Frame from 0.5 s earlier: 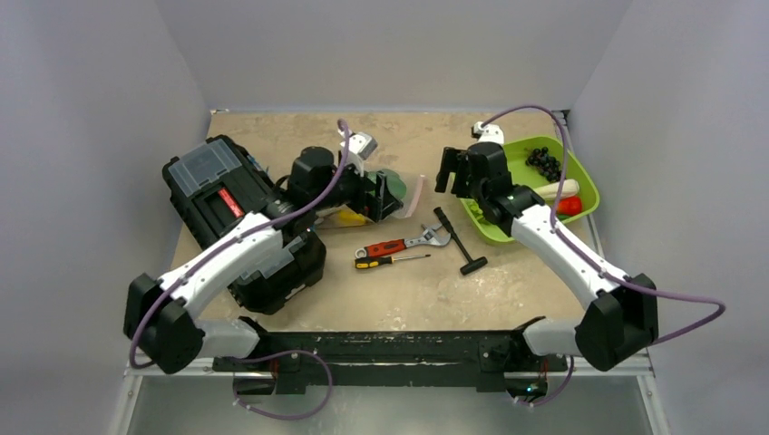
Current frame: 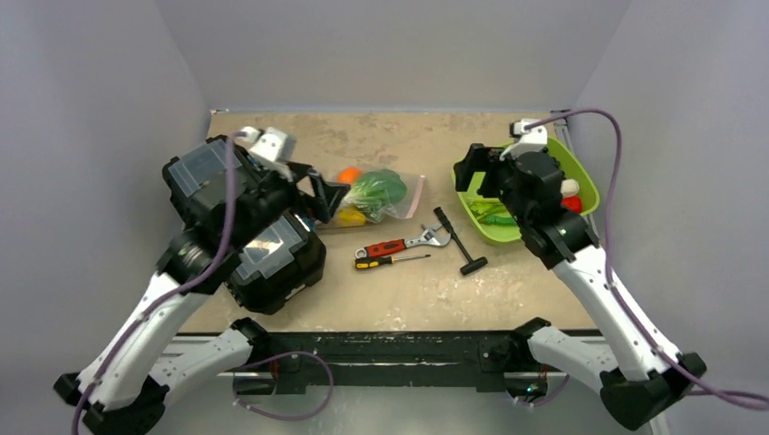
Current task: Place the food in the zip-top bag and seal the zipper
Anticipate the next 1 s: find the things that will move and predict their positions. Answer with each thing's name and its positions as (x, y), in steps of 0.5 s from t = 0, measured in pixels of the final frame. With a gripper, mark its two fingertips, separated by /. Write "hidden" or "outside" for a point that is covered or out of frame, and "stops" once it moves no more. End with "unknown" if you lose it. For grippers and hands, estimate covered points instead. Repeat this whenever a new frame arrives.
robot's left gripper: (312, 166)/(348, 184) (188, 183)/(234, 188) unknown
robot's right gripper: (457, 164)/(496, 165) (515, 152)/(559, 157) unknown

